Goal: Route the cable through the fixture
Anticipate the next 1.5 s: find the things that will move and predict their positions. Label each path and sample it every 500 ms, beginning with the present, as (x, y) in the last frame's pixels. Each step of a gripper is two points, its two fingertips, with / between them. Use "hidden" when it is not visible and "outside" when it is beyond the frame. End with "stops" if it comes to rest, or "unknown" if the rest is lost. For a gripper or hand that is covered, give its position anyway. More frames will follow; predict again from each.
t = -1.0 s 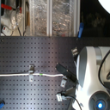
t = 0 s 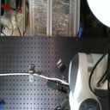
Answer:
white cable with green marker: (54, 79) (53, 78) (52, 75) (51, 74)
robot's right gripper: (71, 83)/(71, 82) (68, 81)/(68, 80) (63, 79)/(63, 78) (59, 77)/(59, 76)

